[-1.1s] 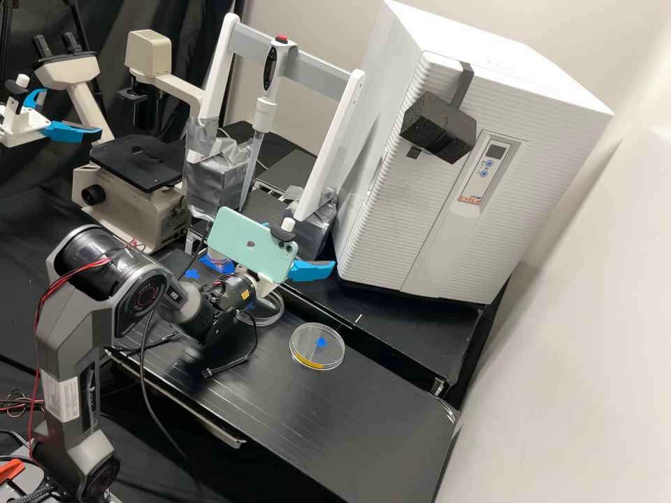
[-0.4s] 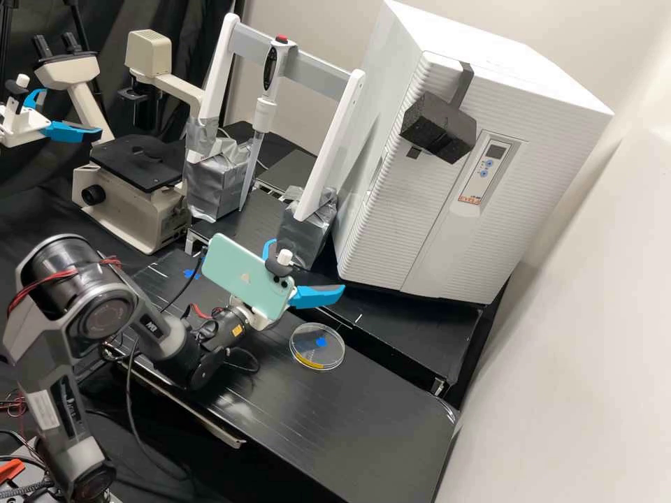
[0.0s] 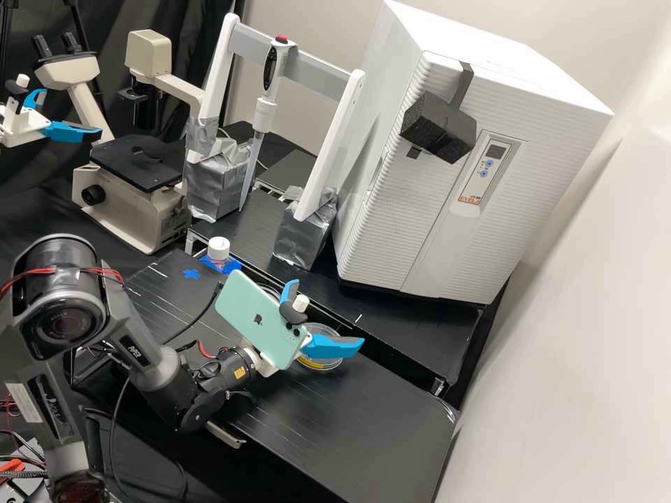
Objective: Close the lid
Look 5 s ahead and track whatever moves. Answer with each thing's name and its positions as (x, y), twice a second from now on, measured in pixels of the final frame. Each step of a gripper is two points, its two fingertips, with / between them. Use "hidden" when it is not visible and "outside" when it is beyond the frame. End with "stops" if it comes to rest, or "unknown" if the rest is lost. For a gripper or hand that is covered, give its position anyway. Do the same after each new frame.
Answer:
clear petri dish lid: (317, 346) (317, 346) (317, 346) (317, 346) (317, 346) (319, 346) (321, 347) (305, 334) (279, 313) (259, 296) (262, 298)
robot's right gripper: (362, 351)/(305, 294) (356, 377)/(301, 316) (358, 385)/(302, 323) (358, 383)/(301, 324) (353, 368)/(315, 329) (353, 368)/(315, 329) (352, 369)/(315, 330) (350, 368)/(313, 326) (304, 309)/(259, 279) (295, 308)/(250, 281) (299, 316)/(254, 289)

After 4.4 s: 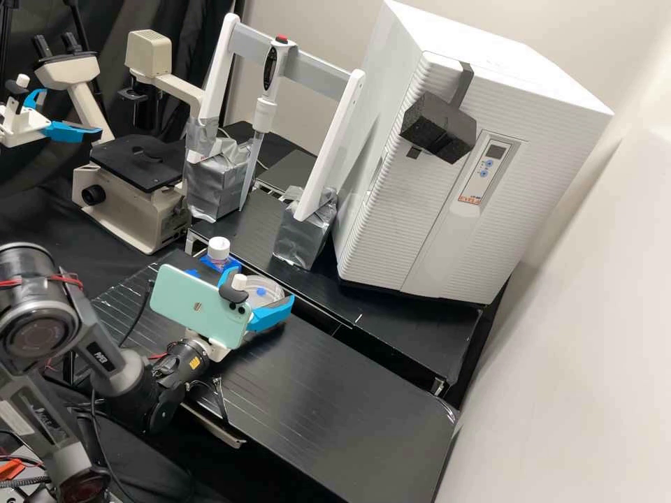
robot's right gripper: (294, 307)/(249, 281) (299, 315)/(254, 288) (301, 313)/(256, 285) (299, 319)/(255, 289) (298, 313)/(252, 285) (295, 317)/(250, 288) (296, 314)/(251, 286) (294, 307)/(247, 281) (293, 307)/(247, 280) (303, 321)/(234, 281) (302, 323)/(233, 282)

